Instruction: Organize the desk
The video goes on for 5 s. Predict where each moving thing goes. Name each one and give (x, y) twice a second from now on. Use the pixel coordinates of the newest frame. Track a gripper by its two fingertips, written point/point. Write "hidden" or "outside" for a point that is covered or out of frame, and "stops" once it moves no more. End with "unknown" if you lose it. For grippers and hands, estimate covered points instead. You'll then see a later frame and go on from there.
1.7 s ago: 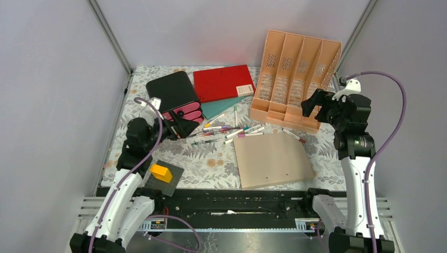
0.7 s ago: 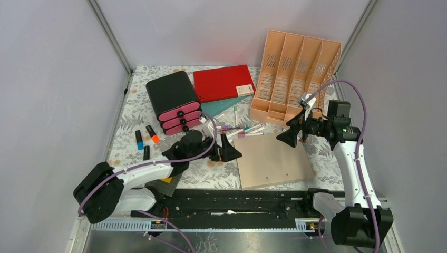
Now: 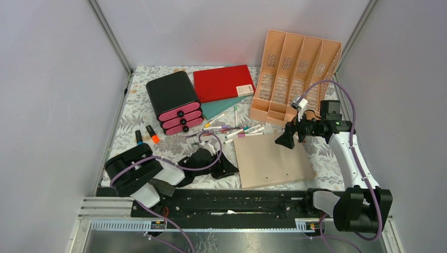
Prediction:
tan folder: (272, 160) (272, 160) (272, 160) (269, 158) (263, 152) (260, 149) (258, 147) (254, 146) (255, 146) (259, 145) (258, 142)
robot's left gripper: (235, 173)/(239, 170) (241, 175)/(243, 174) (245, 175)/(245, 175) (243, 170)/(243, 170) (235, 161)/(235, 161) (234, 159)/(234, 159) (231, 154)/(231, 154) (227, 154)/(227, 154) (227, 152)/(227, 152) (231, 150)/(231, 150) (233, 144)/(233, 144)
robot's right gripper: (275, 141)/(284, 129) (275, 141)/(284, 130) (275, 141)/(284, 130) (275, 142)/(283, 131) (274, 137)/(281, 125) (269, 150)/(271, 133) (268, 154)/(269, 136) (266, 146)/(271, 132) (277, 140)/(288, 135) (259, 162)/(262, 143) (253, 171)/(254, 149)

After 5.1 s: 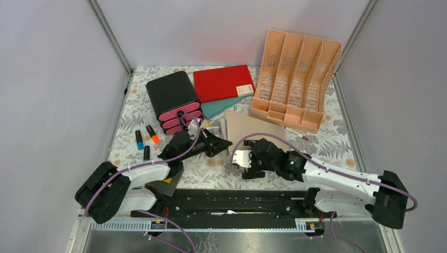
tan folder: (257, 140) (260, 141) (259, 135) (257, 129) (258, 112) (275, 99) (305, 77) (336, 61) (334, 65) (331, 68) (331, 68)
robot's left gripper: (232, 142)/(232, 142) (231, 140)/(231, 140) (226, 136)/(227, 130) (204, 124)/(215, 127) (205, 128)/(216, 136) (214, 130)/(222, 140) (214, 132)/(222, 143) stops
robot's right gripper: (251, 167)/(252, 146) (254, 151)/(255, 143) (257, 141)/(258, 137) (259, 130)/(261, 125) (260, 111)/(262, 106) (271, 101)/(274, 97) (304, 74)/(309, 72) (338, 62)/(344, 62) (342, 62)/(347, 63) (333, 72)/(337, 73) (331, 74)/(335, 74)

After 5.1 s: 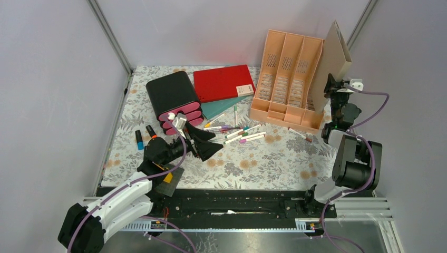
robot's right gripper: (331, 73)/(335, 73) (331, 71)/(335, 70) (335, 66)/(339, 66) (331, 67)/(335, 67) (320, 70)/(335, 67) (329, 58)/(346, 55) (334, 61)/(337, 60) (337, 56)/(341, 56) (330, 66)/(333, 65) (321, 74)/(342, 70) (317, 87)/(339, 78)

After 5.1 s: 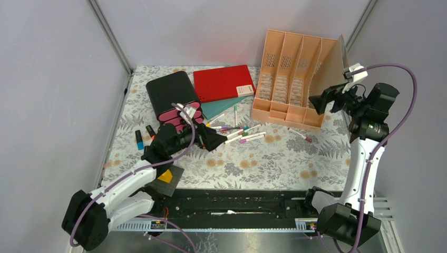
robot's left gripper: (217, 130)/(227, 137) (223, 111)/(239, 118) (222, 102)/(239, 109) (182, 99)/(202, 106) (171, 107)/(191, 111) stops
robot's right gripper: (310, 97)/(328, 88) (293, 125)/(304, 115) (284, 114)/(295, 99) (243, 107)/(245, 88) (245, 103)/(245, 86) (251, 96)/(251, 80) (251, 95)/(250, 81) (252, 92)/(251, 89) (250, 85)/(250, 82) (252, 78)/(251, 75) (254, 76)/(253, 72)

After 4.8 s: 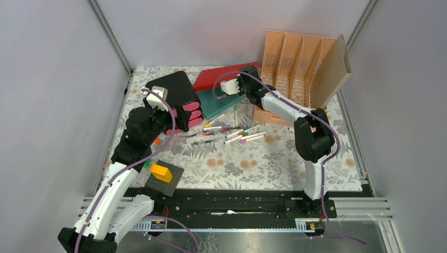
red folder: (226, 76) (221, 72) (221, 68) (225, 75) (233, 97) (235, 99) (234, 99) (232, 104) (244, 96) (240, 82) (239, 78)
robot's left gripper: (171, 107)/(191, 111) (174, 107)/(193, 112) (189, 108)/(204, 118) (203, 110)/(202, 114) (207, 111)/(200, 102) (204, 114)/(196, 101) (212, 108)/(206, 93) (217, 104)/(212, 91) (217, 97)/(217, 97) (209, 91)/(209, 91) (208, 89)/(208, 89)
robot's right gripper: (252, 76)/(251, 73) (253, 74)/(253, 70) (258, 74)/(259, 69) (274, 89)/(276, 84) (284, 108)/(285, 103) (286, 108)/(287, 103) (285, 108)/(285, 104) (281, 111)/(282, 107) (284, 104)/(284, 100) (273, 107)/(286, 85) (272, 112)/(288, 93)

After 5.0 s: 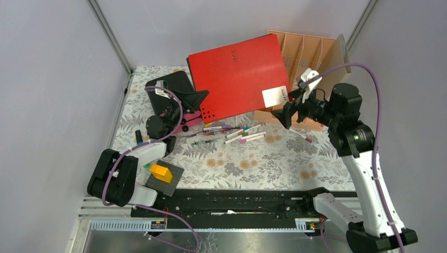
red folder: (239, 78) (239, 83) (238, 86) (240, 77) (243, 73) (245, 72) (238, 68) (241, 70) (245, 70) (272, 59) (307, 57)
robot's left gripper: (208, 90)/(208, 90) (208, 96)/(208, 96) (206, 97)/(206, 97) (206, 93)/(206, 93) (214, 88)/(214, 88) (213, 86)/(213, 86) (206, 83)/(206, 83) (212, 85)/(212, 85) (215, 87)/(212, 86) (204, 100)/(204, 101) (193, 106)/(207, 113)
robot's right gripper: (272, 110)/(288, 93) (278, 89)/(289, 83) (274, 96)/(277, 93) (275, 91)/(273, 88) (276, 85)/(272, 83) (276, 85)/(272, 84) (276, 86)/(272, 86) (275, 82)/(272, 82) (273, 83)/(273, 83) (299, 68)/(300, 67) (339, 64)/(342, 63)

